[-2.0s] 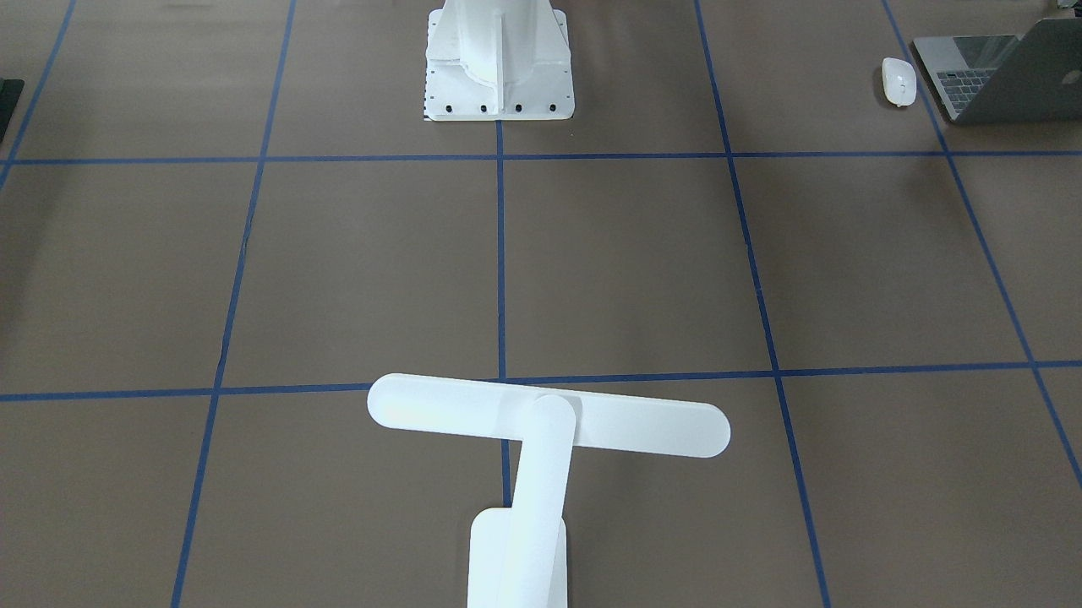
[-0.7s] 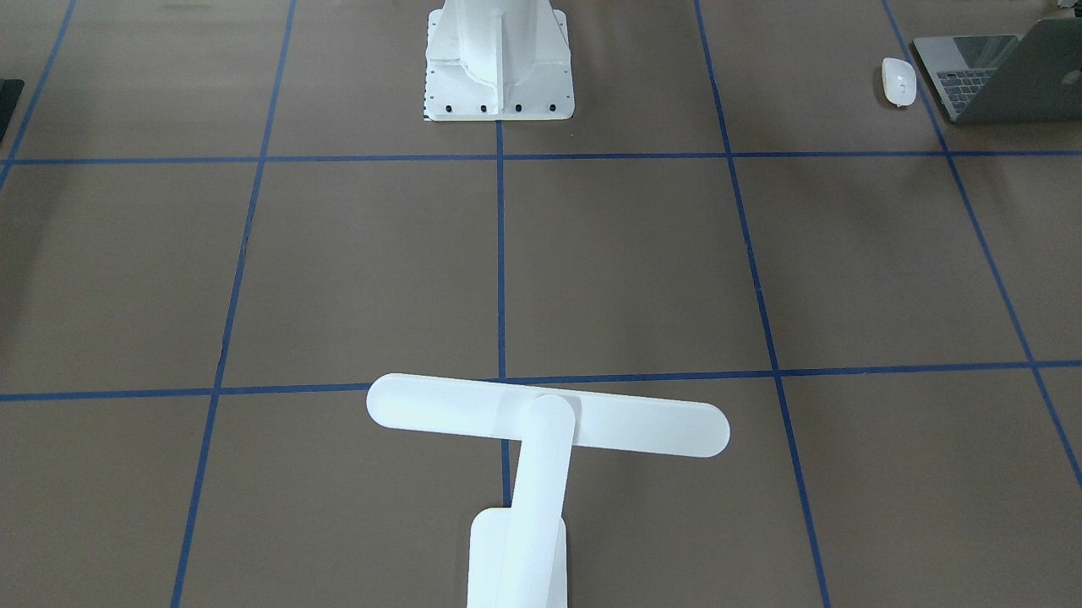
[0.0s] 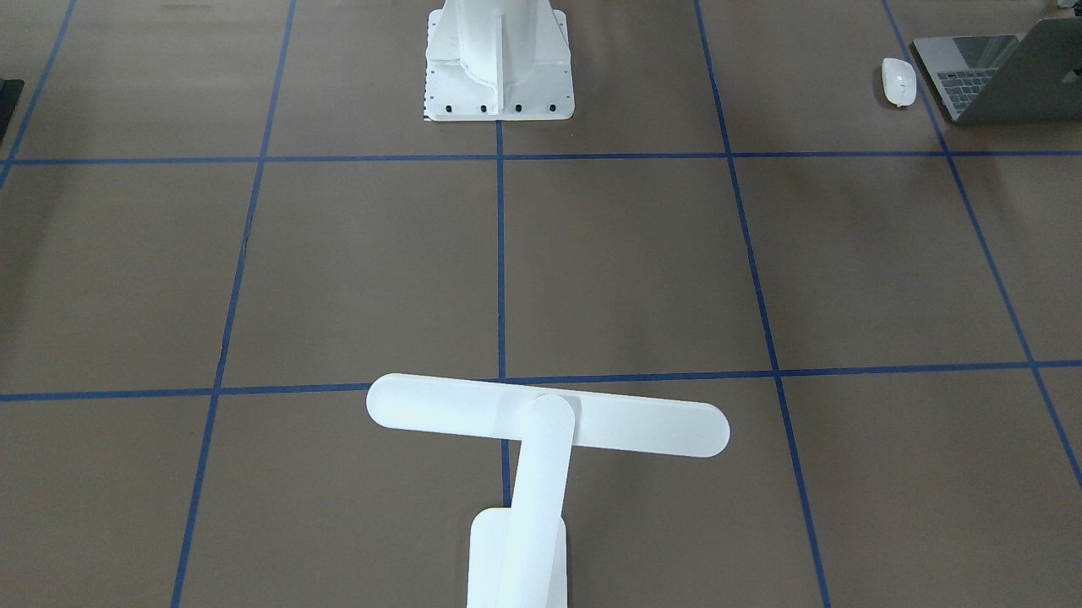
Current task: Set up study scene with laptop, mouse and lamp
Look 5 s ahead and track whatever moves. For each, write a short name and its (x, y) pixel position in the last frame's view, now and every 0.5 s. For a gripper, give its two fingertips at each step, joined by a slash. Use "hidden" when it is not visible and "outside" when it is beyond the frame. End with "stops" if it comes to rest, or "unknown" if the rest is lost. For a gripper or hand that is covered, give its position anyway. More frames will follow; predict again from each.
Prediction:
grey laptop: (1011, 74) (1020, 82) (1033, 110) (1038, 150) (1041, 192) (1011, 231) (931, 267) (852, 303) (769, 327) (682, 336) (594, 346)
robot's left gripper: outside outside outside outside outside outside outside (975, 272)/(976, 275) (807, 298)/(807, 301) (680, 314)/(681, 316) (606, 321)/(607, 324)

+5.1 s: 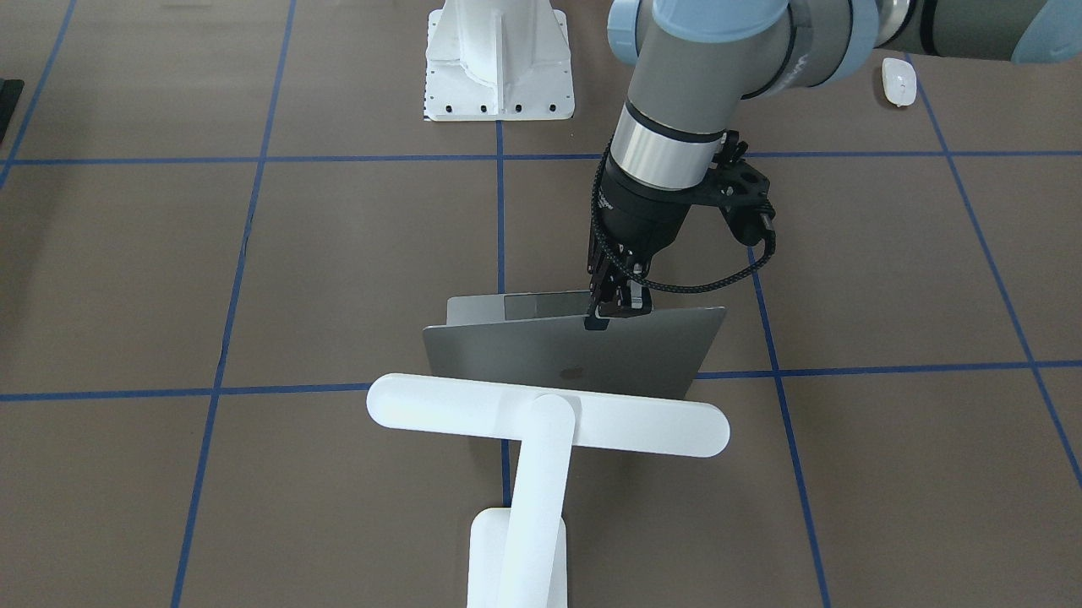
grey laptop: (571, 348) (557, 360) (543, 373) (529, 385) stops
robot's left gripper: (594, 324)/(594, 327) (548, 348)/(549, 351) (539, 367)/(540, 369) (542, 378)/(542, 380) (552, 372)/(555, 389) (546, 330)/(552, 382) (628, 264)/(614, 298) (733, 234)/(693, 253) (836, 215)/(777, 220) (1003, 207)/(929, 203) outside

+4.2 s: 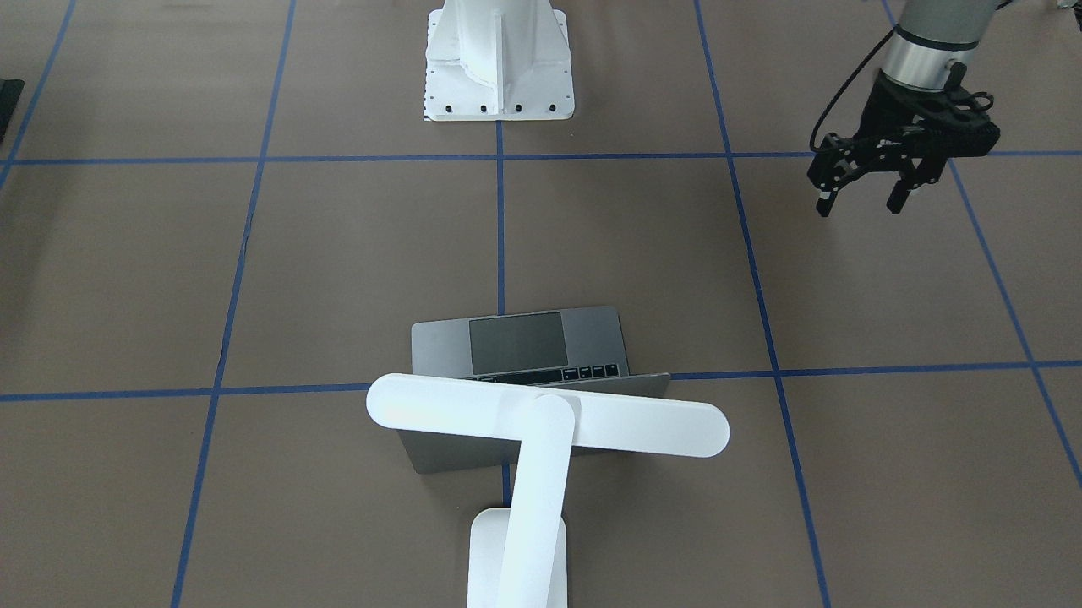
robot's left gripper: (889, 212)/(823, 215) (1073, 205)/(998, 198) outside outside outside outside outside stops

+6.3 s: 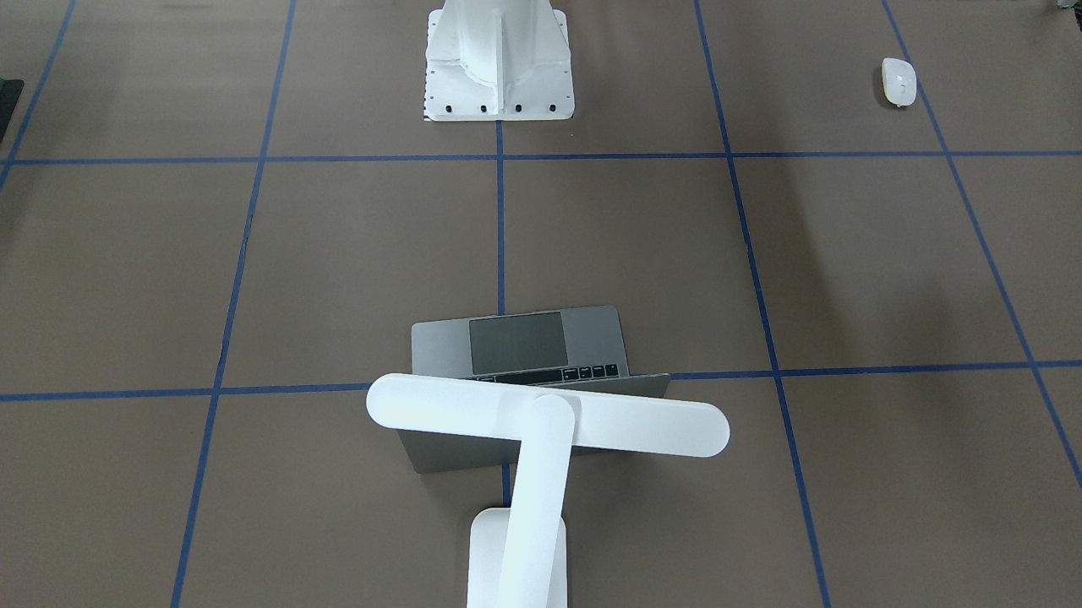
black mouse pad: (7, 105) (7, 105) (7, 105) (7, 105) (7, 105) (7, 105) (7, 105) (8, 112) (9, 126) (11, 139) (19, 179)

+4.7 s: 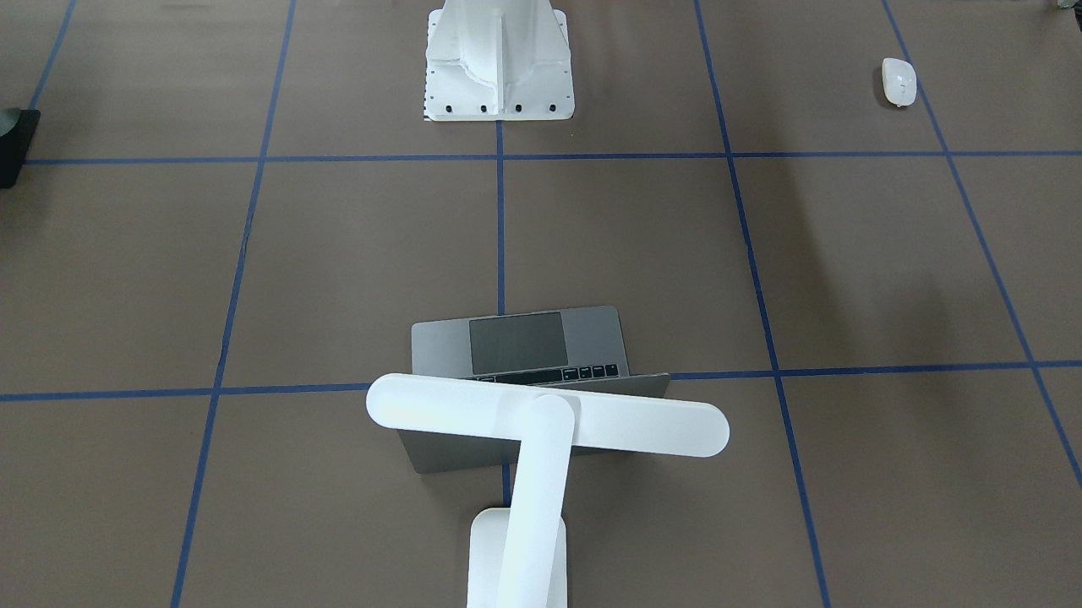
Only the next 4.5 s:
black mouse pad: (12, 145) (25, 206) (38, 267) (54, 326) (161, 338) (221, 339) (261, 337) (266, 342) (263, 350) (260, 358)
robot's right gripper: outside outside outside (21, 308)/(21, 308) (156, 318)/(156, 318) (233, 317)/(233, 317) (260, 337)/(260, 337) (237, 363)/(237, 363) (235, 381)/(235, 381) (231, 399)/(231, 398)

